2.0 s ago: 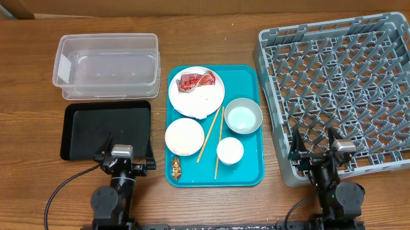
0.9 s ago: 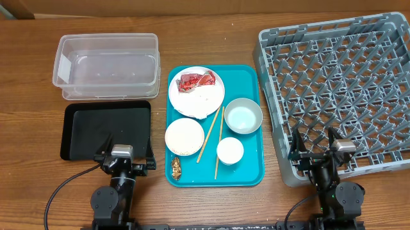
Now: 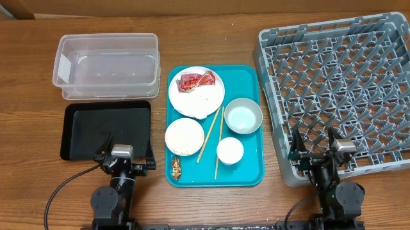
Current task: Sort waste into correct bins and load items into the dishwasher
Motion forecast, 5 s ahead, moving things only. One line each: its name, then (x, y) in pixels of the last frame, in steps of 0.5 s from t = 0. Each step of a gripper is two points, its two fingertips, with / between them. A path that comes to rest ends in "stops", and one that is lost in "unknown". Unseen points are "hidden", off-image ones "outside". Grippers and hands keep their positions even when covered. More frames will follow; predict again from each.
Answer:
red snack wrapper: (196, 80) (196, 80) (196, 80) (196, 80) (196, 80) (196, 80) (197, 80) (199, 80) (199, 80) (200, 80) (181, 78)
robot's left gripper: (114, 134)/(149, 136) (114, 134)/(149, 136) (116, 135)/(149, 135) (120, 117)/(153, 117) (118, 123)/(152, 118) (156, 75)/(186, 80) (177, 84)/(201, 89) (182, 91)/(193, 94) (179, 89)/(192, 92) (186, 93)/(186, 93) (174, 69)/(174, 69)
robot's right gripper: (294, 133)/(329, 131) (294, 133)/(329, 131) (292, 136)/(324, 137) (291, 133)/(324, 138) (288, 135)/(320, 144) stops

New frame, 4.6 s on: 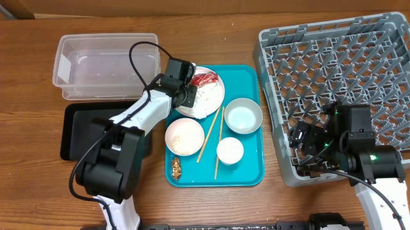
red snack wrapper: (201, 80) (176, 78) (152, 75) (128, 72) (128, 72) (128, 72) hidden hidden (129, 66) (129, 66) hidden
crumpled white napkin: (198, 103) (198, 103) (198, 103) (198, 103) (197, 100) hidden (140, 82) stops
robot's left gripper: (185, 92)/(185, 92) (164, 66)/(164, 66) (121, 70)/(141, 68) (169, 81)/(190, 85) (192, 103)/(200, 105) (183, 83)/(183, 83) (126, 61)/(148, 61) (183, 69)/(203, 74) (201, 91)/(212, 95) (193, 93)/(193, 93) (129, 64)/(136, 64)

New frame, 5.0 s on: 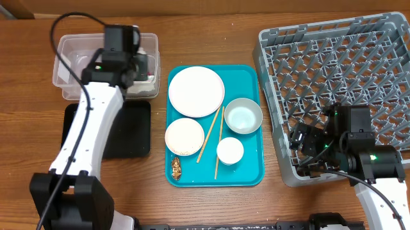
small pink bowl: (184, 137) (184, 137) (184, 136) (184, 134) (179, 128) (141, 116) (132, 118) (128, 118) (123, 115) (121, 113) (119, 108)
white rice: (184, 141) (184, 141) (184, 140) (183, 138) (179, 132) (141, 120) (129, 128) (125, 133) (122, 137) stops
robot's left gripper: (126, 65)/(134, 64) (136, 81)/(156, 79) (185, 116)/(205, 117) (202, 138)/(202, 138) (198, 130)/(198, 130) (158, 110)/(158, 110) (138, 116)/(138, 116) (128, 117)/(129, 117) (121, 117)/(121, 117) (120, 116)/(120, 116) (117, 109)/(117, 109)

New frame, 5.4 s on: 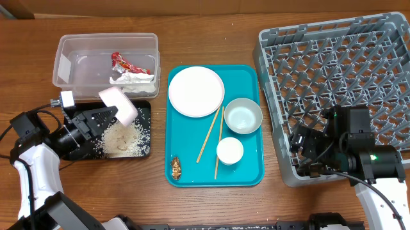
small pink bowl: (119, 106) (155, 104) (188, 86) (195, 85) stops
brown food scrap: (176, 168) (176, 168) (176, 168) (176, 168) (176, 168) (176, 168) (176, 168) (172, 155) (127, 133) (105, 136) (99, 140)
robot's left gripper: (116, 108)/(116, 108) (133, 110)/(133, 110) (200, 84)/(200, 84) (203, 90)/(203, 90) (187, 108)/(203, 111) (171, 149)/(190, 150) (172, 169)/(185, 168) (172, 157)/(176, 156) (115, 128)/(118, 125) (99, 138)/(107, 132) (105, 125)/(121, 115)

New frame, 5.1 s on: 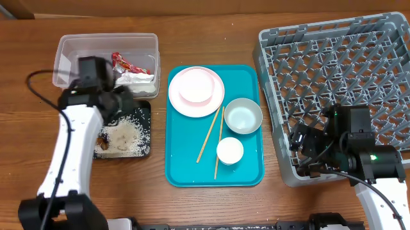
white cup: (230, 151) (230, 151) (229, 147) (234, 111) (240, 90) (248, 86) (251, 88) (252, 91) (254, 94) (254, 98) (311, 86)
robot's left gripper: (117, 113)/(133, 103) (205, 122)/(223, 129) (219, 140)/(219, 140) (221, 99)/(221, 99) (227, 86)/(227, 86) (238, 90)/(238, 89) (245, 94)/(245, 94) (246, 96)/(246, 96) (246, 96)/(246, 96) (234, 100)/(245, 92) (172, 116)/(196, 112)
robot's right gripper: (288, 140)/(321, 149) (288, 140)/(321, 149) (288, 140)/(321, 149) (295, 119)/(327, 131) (250, 110)/(264, 101) (250, 114)/(259, 98) (250, 106)/(266, 91) (250, 112)/(258, 95) (251, 110)/(257, 97) (253, 113)/(262, 107) (309, 101)/(328, 106)

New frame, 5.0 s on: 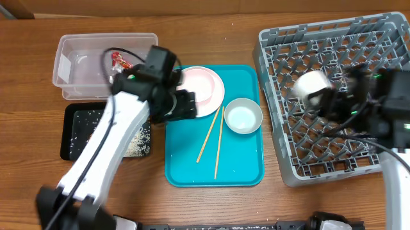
white cup: (311, 86) (389, 93) (409, 114) (409, 121) (401, 125) stops
pale grey bowl: (243, 116) (243, 116) (243, 116) (243, 116) (243, 116) (243, 116) (243, 116) (241, 117) (236, 121) (231, 123) (231, 122)
wooden chopstick: (219, 142) (219, 142) (219, 142) (219, 142) (219, 142) (219, 142) (219, 142) (218, 143) (215, 143) (206, 142) (206, 142)
robot's left gripper: (172, 116)/(196, 112) (144, 113)/(172, 109) (143, 113)/(172, 109) (141, 113)/(174, 109) (114, 115)/(149, 105) (94, 118)/(128, 103) stops
robot's right gripper: (309, 101)/(328, 106) (388, 98)/(406, 114) outside outside (403, 104)/outside (327, 78)/(351, 95) (252, 100)/(280, 100) (241, 120)/(267, 114) (233, 137)/(258, 130) (221, 148)/(247, 141) (231, 130)/(261, 128)

